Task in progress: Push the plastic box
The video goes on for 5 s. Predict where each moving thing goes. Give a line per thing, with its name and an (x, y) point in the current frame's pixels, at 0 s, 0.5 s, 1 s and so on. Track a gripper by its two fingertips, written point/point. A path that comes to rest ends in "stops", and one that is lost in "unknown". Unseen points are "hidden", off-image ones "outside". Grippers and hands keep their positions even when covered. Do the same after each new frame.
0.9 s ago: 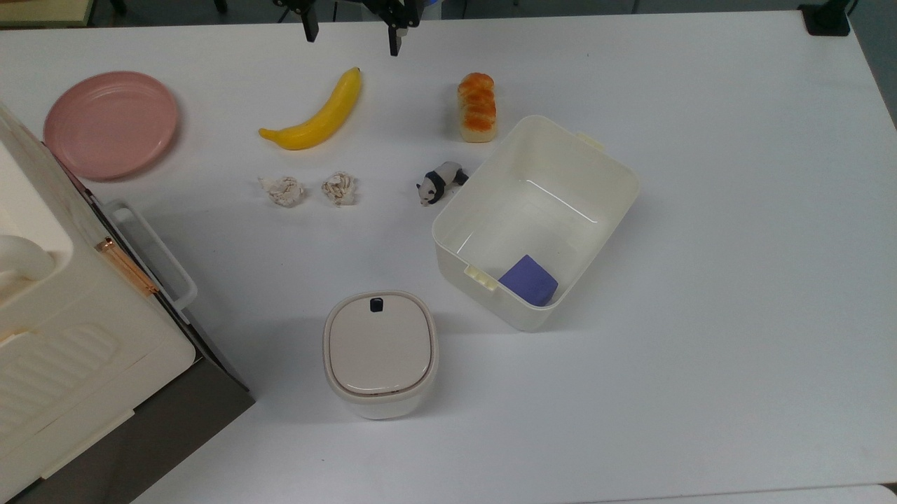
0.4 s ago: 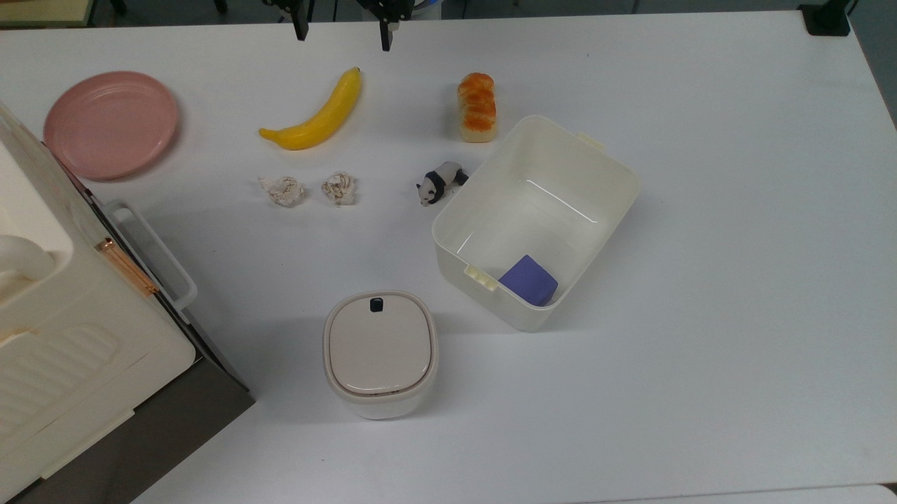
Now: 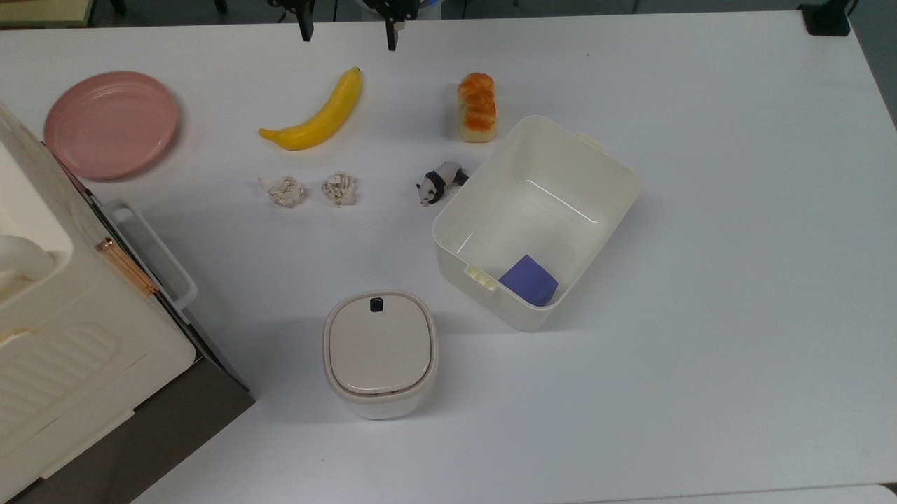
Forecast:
translucent white plastic box: (534, 221) (534, 221) (534, 221) (534, 221) (534, 221) (534, 221) (534, 221) (534, 221) (549, 231) (563, 237) (575, 238)
blue block: (528, 283) (528, 283) (528, 283) (528, 283) (528, 283) (528, 283) (528, 283) (529, 283) (551, 291) (566, 296) (571, 299)
gripper: (313, 36)/(389, 45) (323, 44)/(399, 44) (350, 76)/(410, 44) (400, 138)/(446, 100) (390, 166)/(433, 128) (395, 188)/(435, 148) (421, 200)/(457, 159) (438, 207)/(472, 165) (455, 225)/(484, 183) (475, 228)/(501, 185) (498, 225)/(521, 182)

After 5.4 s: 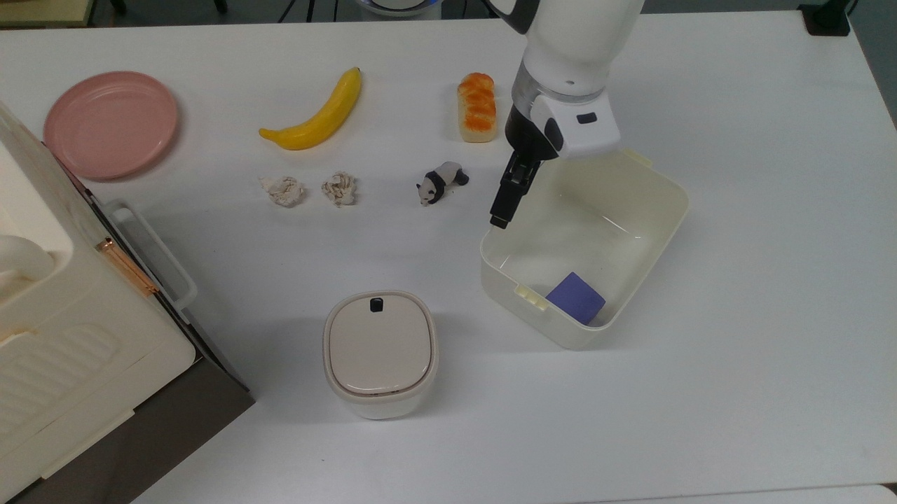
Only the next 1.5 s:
gripper: (502, 224)/(524, 181) (435, 149)/(476, 114) (326, 18)/(405, 24) (314, 15)/(390, 30)

